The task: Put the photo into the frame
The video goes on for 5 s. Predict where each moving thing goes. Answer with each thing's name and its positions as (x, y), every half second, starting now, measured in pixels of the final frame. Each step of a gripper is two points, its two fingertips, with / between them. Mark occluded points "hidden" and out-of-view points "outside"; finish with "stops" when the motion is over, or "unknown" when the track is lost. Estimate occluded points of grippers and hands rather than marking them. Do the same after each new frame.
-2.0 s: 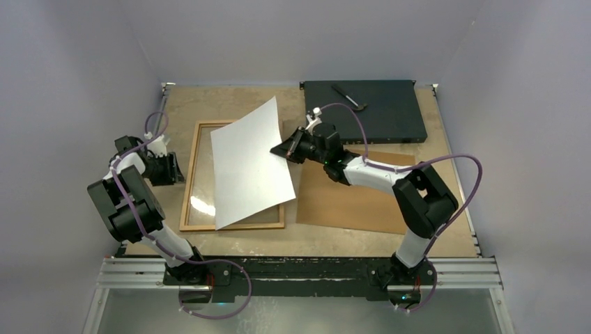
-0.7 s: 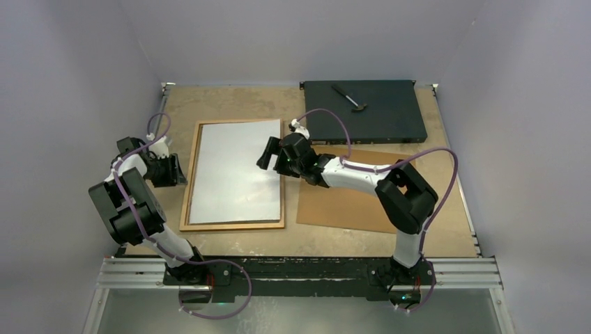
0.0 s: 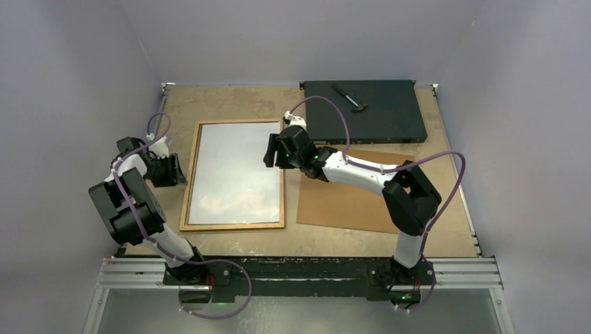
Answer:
robot's right gripper: (265, 159)/(282, 159) (266, 172)/(280, 171) (266, 175)/(279, 175) (264, 176)/(277, 176) (262, 130)/(278, 130) (265, 132)/(280, 133) (263, 131)/(277, 131) (266, 128)/(281, 129) (243, 124)/(260, 123) (255, 133)/(271, 131) (243, 136)/(257, 134)

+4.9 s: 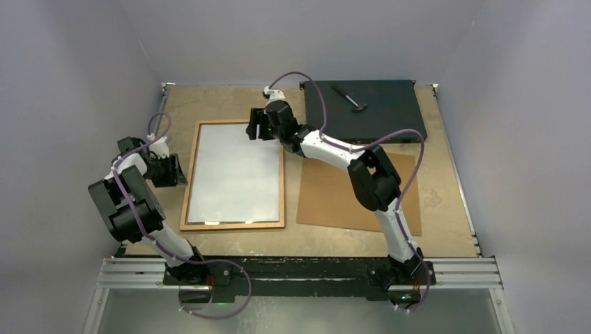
robot's left gripper: (177, 183)/(186, 182) (176, 183)/(186, 182) (176, 184)/(185, 182) (169, 175)/(182, 173) (162, 175)/(177, 173) (161, 176)/(176, 174) (163, 176)/(178, 174) (164, 172)/(182, 171) (217, 143)/(233, 150) (288, 154)/(298, 168) (292, 158)/(301, 171)
robot's right gripper: (247, 132)/(262, 130) (217, 203)/(221, 199) (214, 206)/(217, 203) (207, 210)/(211, 205) (195, 224)/(198, 219) (200, 219)/(202, 214) (200, 217)/(207, 208) (249, 156)/(274, 148) (373, 150)/(395, 165) (407, 158)/(423, 178) (407, 162)/(421, 181)

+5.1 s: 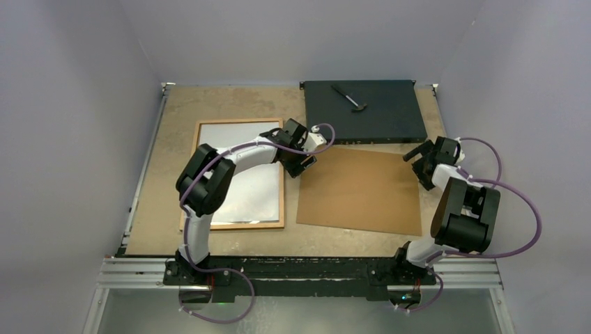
brown backing board: (359, 188) (358, 189) (358, 182) (354, 173) (347, 166) (346, 167) (345, 167) (347, 170) (346, 169) (332, 114) (279, 108)
robot's left gripper: (290, 160)/(299, 173) (292, 159)/(301, 171) (290, 159)/(299, 171) (286, 159)/(294, 171) (285, 159)/(293, 171) (288, 158)/(296, 169) (296, 158)/(304, 169) (295, 158)/(303, 169) (294, 154)/(303, 166) (245, 85)/(264, 95) (139, 117)/(162, 113)
robot's right gripper: (405, 160)/(420, 180) (401, 160)/(415, 179) (404, 142)/(415, 158) (400, 138)/(408, 147) (393, 124)/(398, 131) (366, 146)/(369, 153) (367, 143)/(378, 155) (374, 140)/(385, 150) (384, 147)/(384, 147) (387, 97)/(387, 97) (256, 74)/(256, 74)

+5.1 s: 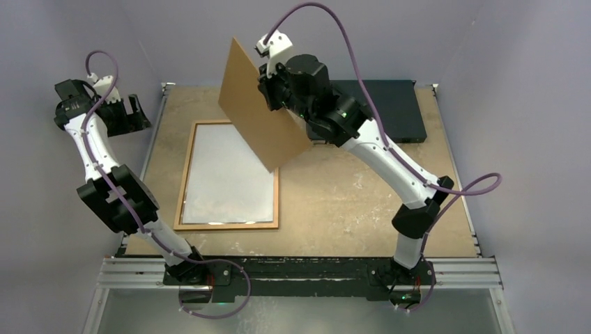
brown backing board: (264, 107) (270, 94) (259, 119) (250, 153) (248, 175) (250, 179) (253, 184) (254, 185) (253, 184) (252, 177) (254, 169)
robot's left gripper: (129, 130)/(152, 124) (149, 164)/(168, 160) (171, 173)/(187, 172) (174, 174)/(189, 172) (166, 165)/(180, 163) (166, 165)/(181, 162) (165, 164)/(180, 162) (171, 167)/(185, 166) (173, 164)/(185, 164) (181, 160)/(192, 161) (185, 159)/(195, 159)
robot's right gripper: (261, 83)/(261, 83) (260, 75)/(260, 75) (238, 116)/(238, 116) (224, 169)/(224, 169) (226, 232)/(227, 206) (237, 230)/(248, 203) (292, 165)/(312, 166) (288, 177)/(298, 180) (290, 178)/(292, 178) (287, 164)/(287, 164) (293, 154)/(293, 154)

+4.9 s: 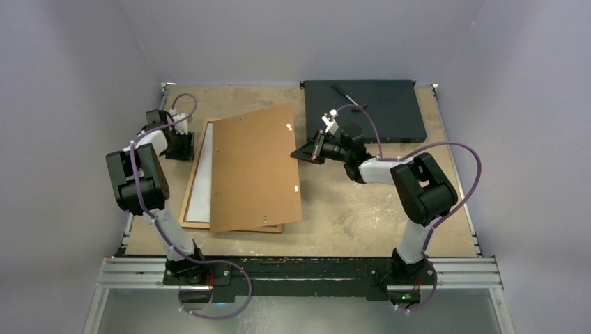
brown backing board: (254, 169) (252, 169) (248, 167) (245, 166) (240, 167) (238, 168) (239, 171) (239, 172) (241, 172) (247, 173) (247, 173)
robot's left gripper: (185, 159)/(195, 159) (187, 160)/(196, 160) (187, 162)/(195, 162) (187, 165)/(195, 165) (188, 166)/(195, 166) (187, 166)/(194, 167) (184, 168)/(193, 169) (182, 173)/(192, 172) (186, 172)/(195, 172) (190, 175)/(199, 176) (192, 176)/(200, 177)
robot's right gripper: (291, 154)/(291, 154) (289, 152)/(289, 152) (286, 150)/(286, 150) (281, 151)/(281, 151) (276, 156)/(276, 156) (274, 157)/(275, 158) (263, 156)/(283, 159) (271, 159)/(293, 158) (248, 154)/(264, 151) (215, 170)/(229, 163) (204, 197)/(215, 188)

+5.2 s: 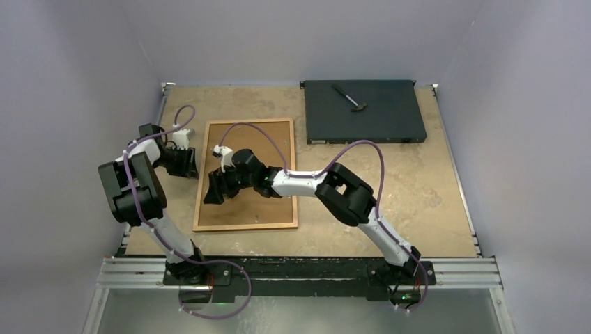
robot's right gripper: (205, 201)/(216, 192) (201, 199)/(212, 191) (199, 194)/(209, 187) (197, 193)/(207, 186) (196, 196)/(204, 189) (197, 197)/(204, 191) (199, 200)/(206, 192) (203, 195)/(210, 187) (197, 201)/(203, 192) (198, 204)/(203, 196) (199, 213)/(203, 204)

